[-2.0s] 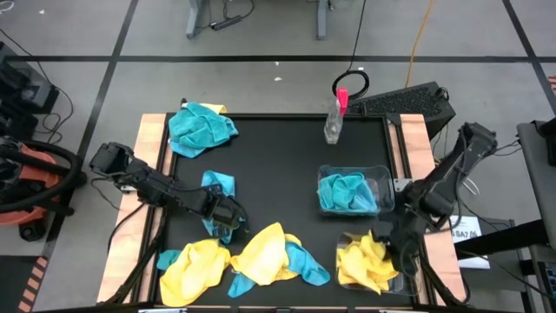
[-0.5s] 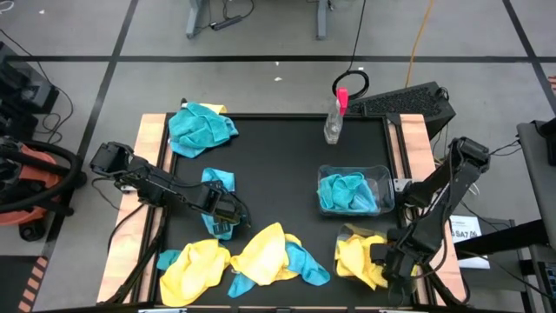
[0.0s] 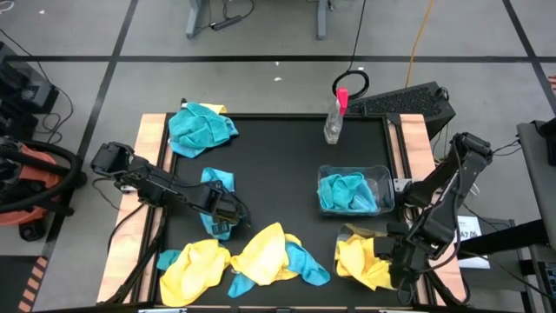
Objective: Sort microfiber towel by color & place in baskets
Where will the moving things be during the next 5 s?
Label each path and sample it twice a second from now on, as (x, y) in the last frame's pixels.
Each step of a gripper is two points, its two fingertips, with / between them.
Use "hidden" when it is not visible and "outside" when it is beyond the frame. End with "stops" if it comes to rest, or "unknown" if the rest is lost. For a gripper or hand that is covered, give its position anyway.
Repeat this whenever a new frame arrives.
teal microfiber towel: (218, 203) (217, 203) (216, 203) (221, 205) (222, 207) (242, 199) (264, 181) (281, 180) (289, 187) (292, 194) (292, 192)
left gripper: (220, 210)/(218, 214) (222, 203)/(216, 217) (224, 192)/(217, 217) (227, 195)/(222, 217) (228, 203)/(227, 209) (251, 190)/(250, 195) (267, 175)/(267, 180) (280, 176)/(279, 181) (286, 180)/(285, 185) (289, 188)/(287, 194) (289, 185)/(285, 201)
right gripper: (382, 261)/(381, 256) (374, 263)/(369, 246) (369, 260)/(363, 242) (369, 260)/(363, 242) (368, 259)/(362, 241) (354, 250)/(347, 230) (333, 247)/(325, 228) (318, 222)/(314, 202) (299, 203)/(296, 181) (297, 194)/(293, 175) (299, 190)/(298, 182)

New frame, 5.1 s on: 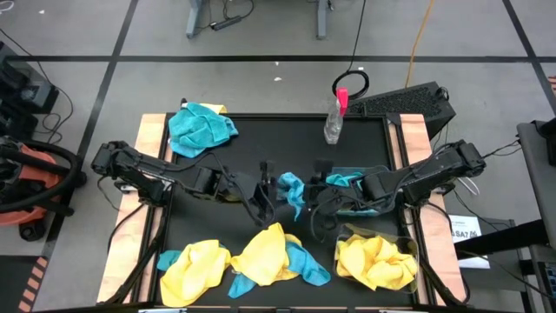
teal microfiber towel: (292, 191) (328, 180) (344, 182) (345, 184) stops
left gripper: (288, 183)/(284, 203) (286, 183)/(282, 204) (281, 185)/(279, 206) (281, 185)/(278, 206) (281, 184)/(279, 205) (281, 183)/(280, 204) (281, 183)/(279, 203) (279, 183)/(277, 203) (272, 178)/(270, 199) (263, 173)/(261, 194) (260, 183)/(256, 202)
right gripper: (300, 189)/(299, 183) (335, 181)/(334, 176) (350, 184)/(348, 179) (348, 194)/(347, 187) (350, 196)/(348, 186) (354, 194)/(352, 184) (356, 191)/(353, 184) (354, 196)/(351, 189) (355, 195)/(352, 188) stops

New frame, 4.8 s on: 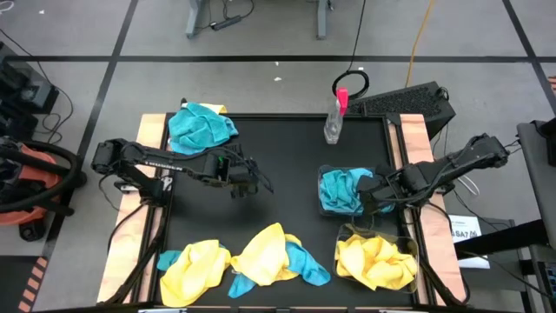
yellow microfiber towel: (261, 254) (261, 254) (261, 254) (261, 255) (261, 255) (268, 250) (275, 244) (276, 245) (277, 246) (281, 239) (300, 239)
left gripper: (257, 170)/(255, 190) (264, 202)/(257, 220) (271, 234)/(258, 250) (271, 245)/(257, 260) (265, 249)/(260, 256) (269, 240)/(266, 244) (275, 227)/(273, 232) (277, 227)/(275, 232) (279, 227)/(277, 231) (282, 222)/(275, 234) (294, 222)/(284, 240)
right gripper: (358, 195)/(355, 186) (358, 196)/(354, 185) (357, 197)/(353, 184) (357, 197)/(353, 183) (357, 197)/(353, 183) (347, 211)/(342, 194) (332, 227)/(326, 207) (306, 235)/(299, 215) (286, 237)/(279, 222) (294, 223)/(292, 218) (321, 230)/(318, 224)

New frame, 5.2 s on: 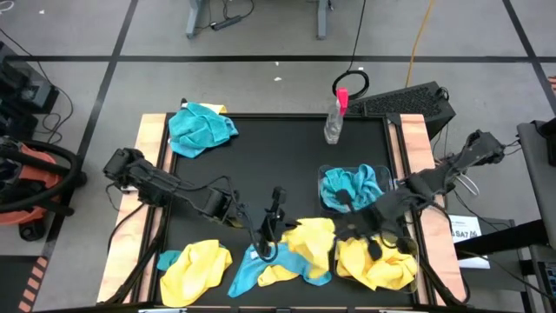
yellow microfiber towel: (311, 243) (332, 250) (335, 251) (328, 250) (324, 250) (330, 250) (344, 254) (359, 258) (361, 260) stops
left gripper: (301, 223)/(291, 243) (322, 227)/(311, 247) (332, 228)/(321, 250) (333, 232)/(324, 246) (331, 231)/(327, 237) (327, 224)/(322, 235) (318, 214)/(312, 230) (309, 203)/(302, 225) (305, 201)/(297, 224) (301, 202)/(293, 225) (300, 202)/(292, 225)
right gripper: (334, 237)/(332, 231) (351, 237)/(348, 230) (350, 242)/(345, 229) (338, 245)/(332, 226) (332, 239)/(328, 227) (340, 236)/(337, 231) (353, 239)/(351, 234) (367, 243)/(364, 238) (355, 258)/(352, 252) (352, 263)/(348, 256) (356, 259)/(350, 248)

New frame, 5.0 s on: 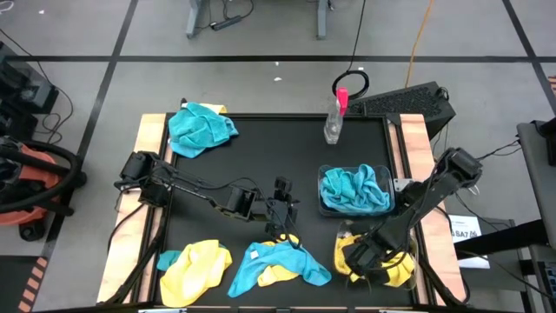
blue microfiber towel with white tag: (279, 266) (279, 266) (279, 266) (279, 266) (279, 266) (279, 266) (279, 266) (279, 266) (279, 265) (286, 251) (295, 232)
left gripper: (300, 202)/(292, 225) (296, 202)/(289, 225) (294, 202)/(287, 225) (293, 202)/(286, 226) (291, 207)/(283, 230) (287, 223)/(274, 242) (279, 239)/(264, 256) (277, 248)/(262, 263) (273, 252)/(267, 258) (278, 240)/(275, 244) (285, 224)/(282, 229)
right gripper: (356, 259)/(350, 248) (357, 246)/(345, 225) (357, 247)/(345, 223) (359, 259)/(351, 241) (360, 260)/(353, 246) (362, 258)/(354, 240) (359, 252)/(352, 231) (357, 250)/(350, 228) (356, 249)/(348, 227) (348, 245)/(344, 223) (340, 240)/(339, 218)

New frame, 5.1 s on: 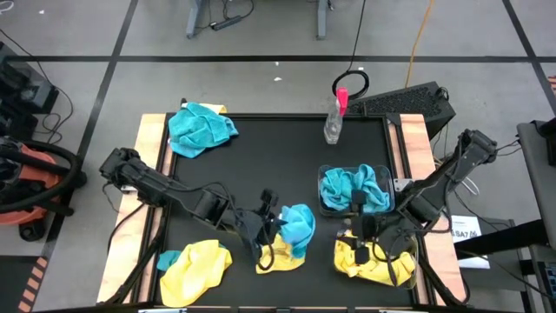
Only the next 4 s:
blue microfiber towel with white tag: (296, 229) (295, 235) (285, 242) (286, 229) (312, 202) (346, 185) (350, 187) (349, 191) (352, 192)
left gripper: (287, 221)/(284, 226) (298, 222)/(295, 227) (301, 227)/(296, 234) (300, 220)/(290, 238) (294, 205)/(287, 226) (289, 200)/(283, 221) stops
right gripper: (338, 239)/(338, 217) (304, 234)/(308, 210) (291, 236)/(289, 218) (298, 221)/(297, 215) (326, 196)/(325, 190) (365, 177)/(364, 171) (368, 181)/(366, 176) (348, 194)/(346, 188) (334, 197)/(333, 190)

